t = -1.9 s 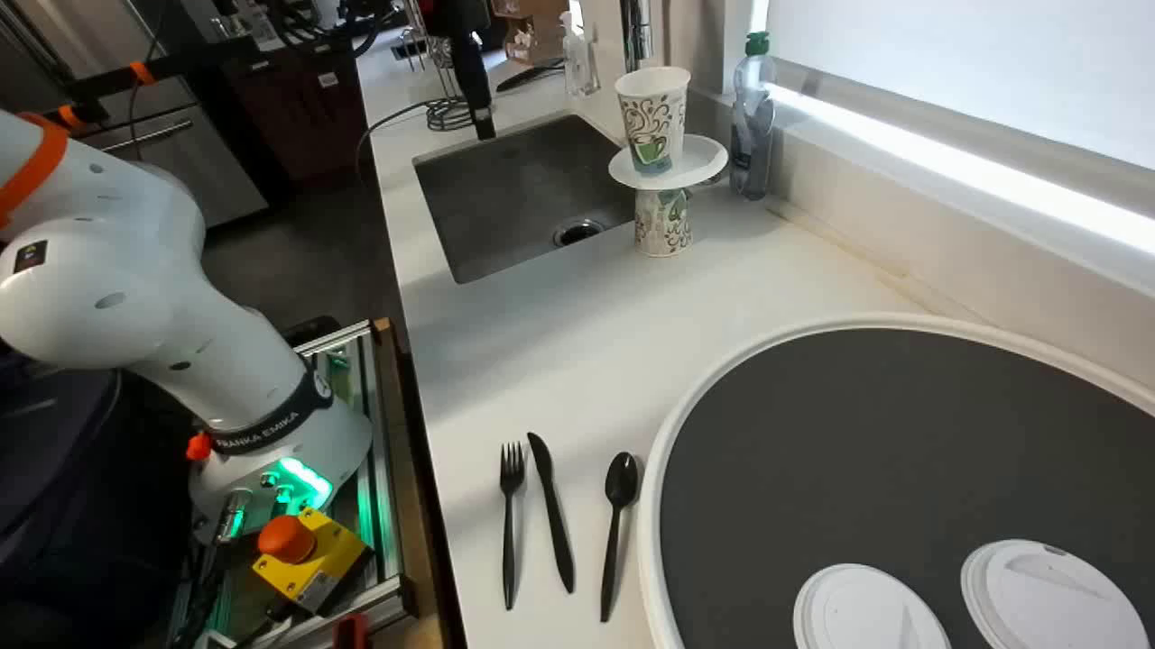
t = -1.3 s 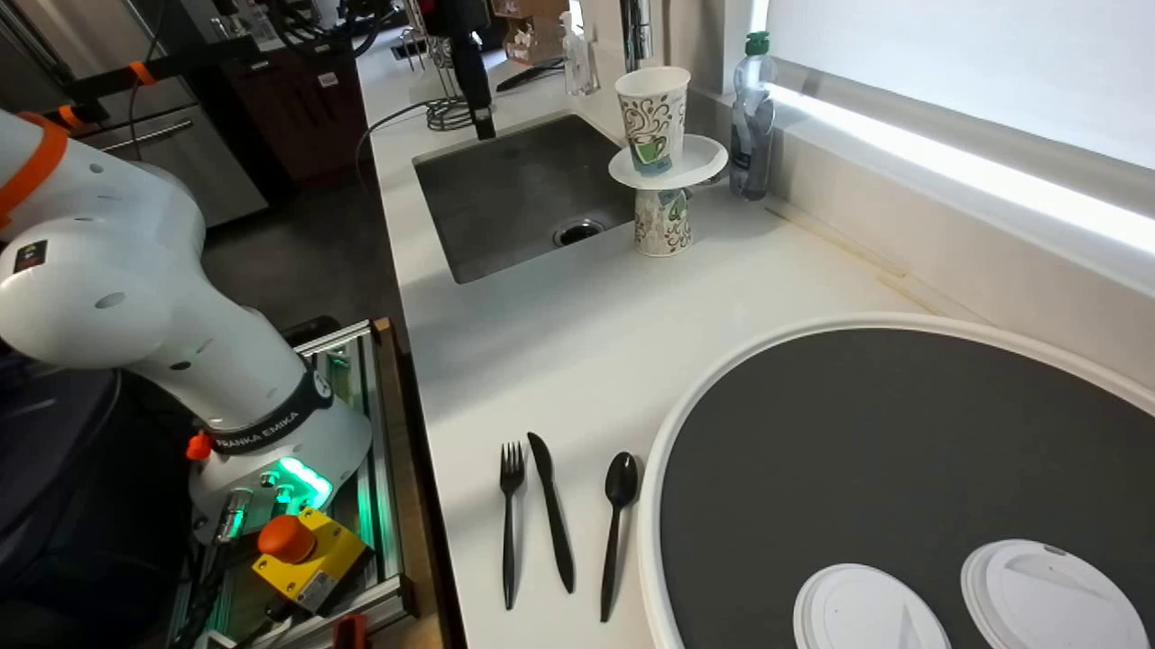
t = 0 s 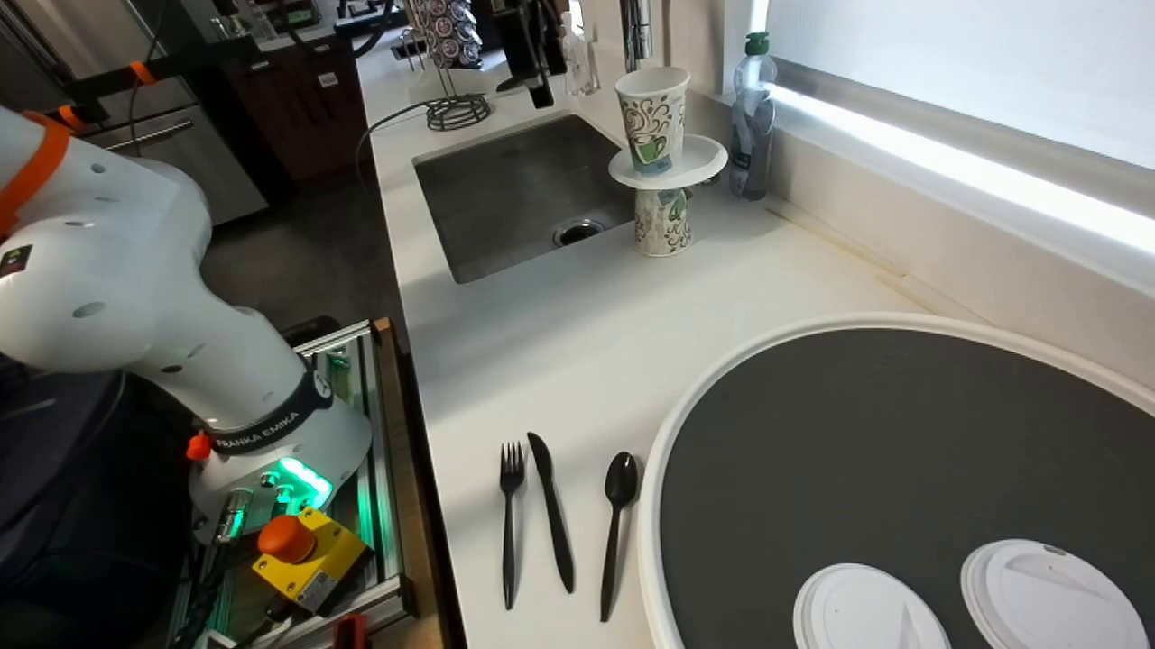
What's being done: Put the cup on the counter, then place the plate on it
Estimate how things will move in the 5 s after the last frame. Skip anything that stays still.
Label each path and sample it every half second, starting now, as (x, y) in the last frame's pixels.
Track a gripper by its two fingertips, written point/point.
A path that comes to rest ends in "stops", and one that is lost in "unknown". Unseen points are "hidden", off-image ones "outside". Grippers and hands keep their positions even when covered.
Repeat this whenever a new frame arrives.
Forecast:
patterned paper cup: (653, 119) (653, 119) (653, 119) (653, 119) (652, 119) (645, 122) (646, 123) (648, 104) (633, 118) (616, 134) (574, 191)
gripper: (548, 106)/(560, 76) (571, 96)/(591, 64) (583, 104)/(611, 73) (603, 112)/(631, 78) (620, 128)/(635, 108) (632, 119)/(633, 118) (634, 116)/(636, 115) (636, 100)/(637, 98) (635, 84)/(637, 82) (594, 121)/(596, 119) (544, 182)/(547, 181)

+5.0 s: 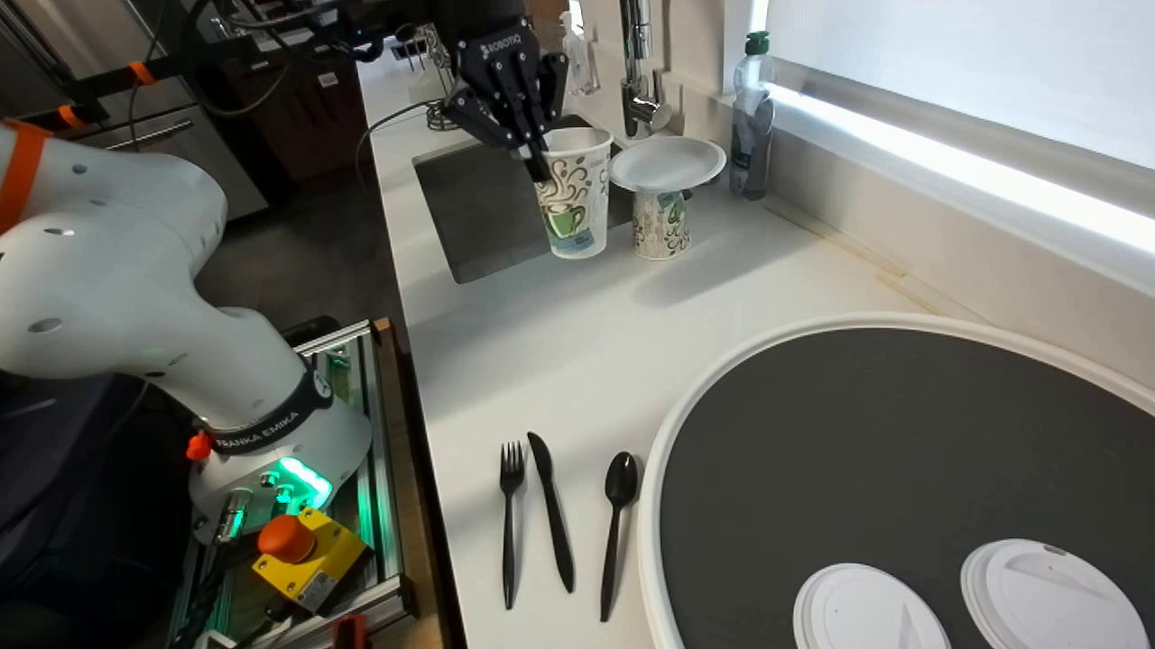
patterned paper cup: (574, 191) (548, 232) (563, 207) (560, 197) (550, 206) (549, 212) (544, 222) (538, 232) stops
gripper: (544, 182)/(547, 181) (520, 231)/(523, 229) (535, 209)/(538, 207) (536, 197)/(538, 195) (530, 205)/(531, 204) (530, 211)/(532, 210) (517, 228)/(539, 212) (503, 229)/(547, 198) (507, 217)/(550, 184) (509, 205)/(554, 169) (528, 211)/(575, 171)

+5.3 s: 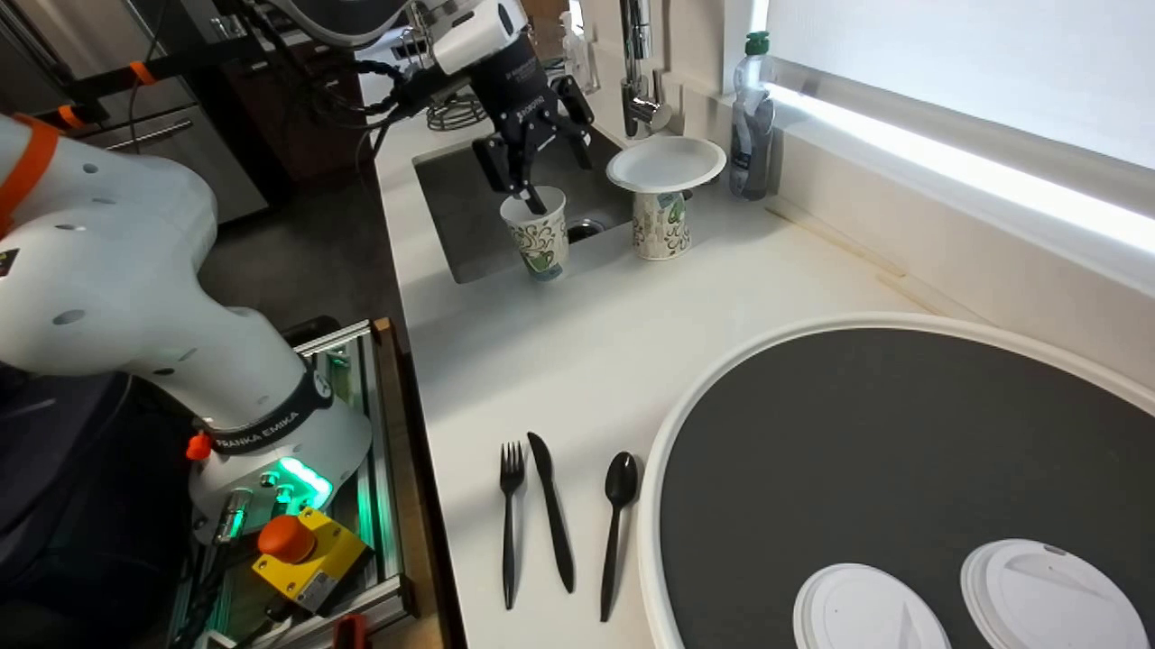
small white plate: (666, 164) (666, 164) (671, 162) (671, 162) (671, 162) (671, 162) (672, 162) (679, 162) (683, 162) (687, 161) (689, 155)
gripper: (542, 213)/(587, 171) (561, 222)/(602, 179) (576, 228)/(616, 183) (584, 222)/(624, 175) (599, 210)/(634, 164) (617, 209)/(646, 171) (640, 198)/(650, 184) (652, 185)/(653, 183) (655, 185)/(656, 183) (657, 179)/(658, 177) (658, 172)/(659, 171)

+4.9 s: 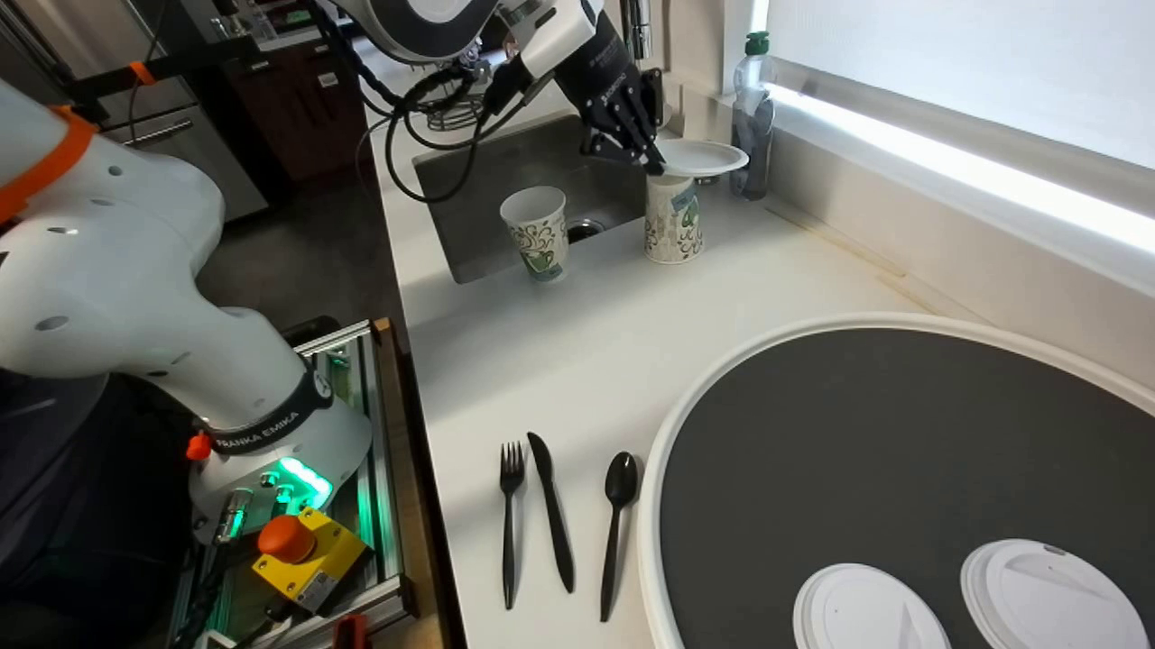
small white plate: (689, 159) (688, 147) (663, 148) (638, 149) (612, 151) (580, 161) (559, 166) (551, 164) (534, 167) (520, 174) (514, 178)
gripper: (658, 174)/(659, 172) (654, 165)/(655, 163) (644, 149)/(645, 147) (626, 159)/(627, 157) (601, 173)/(602, 172) (578, 183)/(578, 181) (561, 190)/(561, 188) (559, 185)/(559, 184) (543, 189)/(543, 187) (533, 194)/(532, 193) (529, 196)/(529, 195)

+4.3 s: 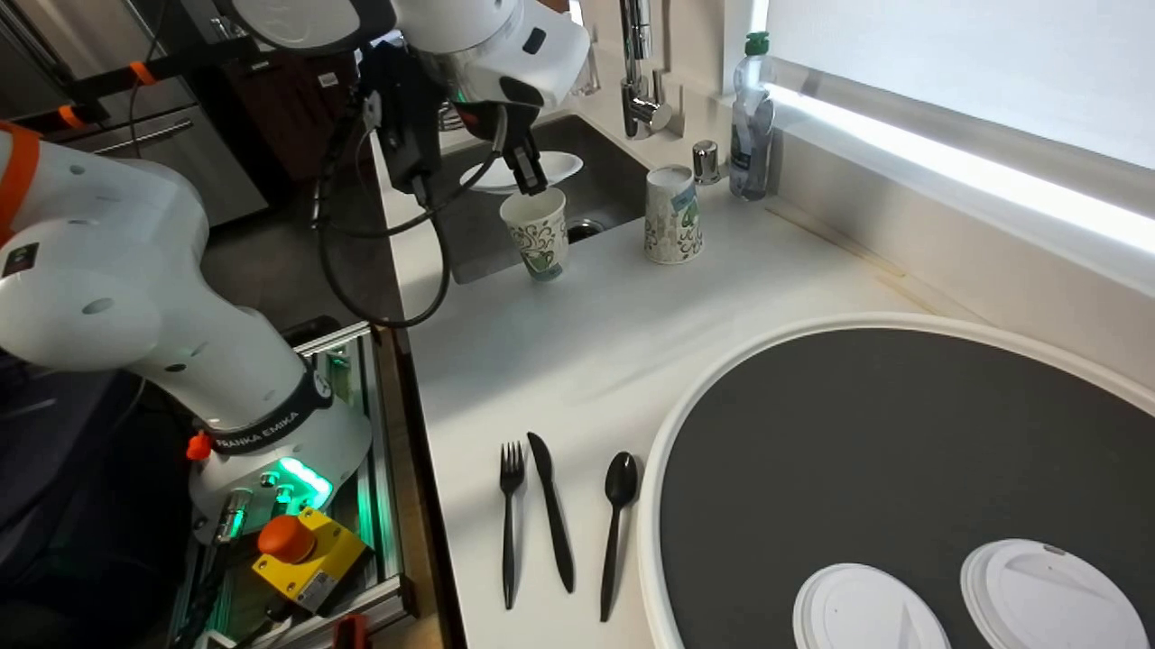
small white plate: (522, 173) (516, 177) (510, 181) stops
gripper: (536, 193)/(535, 191) (530, 196)/(529, 194) (524, 200)/(523, 198) (522, 204)/(521, 203) stops

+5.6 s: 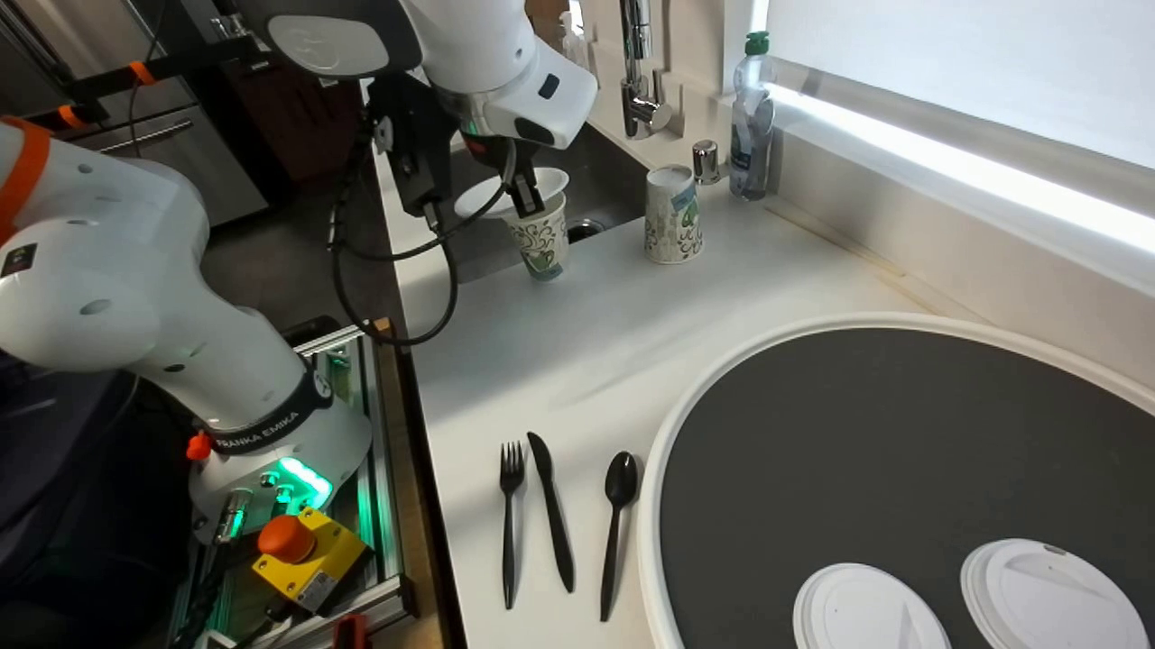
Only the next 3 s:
gripper: (527, 216)/(524, 208) (534, 231)/(518, 190) (536, 236)/(514, 180) (534, 226)/(510, 174) (519, 214)/(499, 169) (485, 203)/(469, 162) (471, 182)/(458, 145)

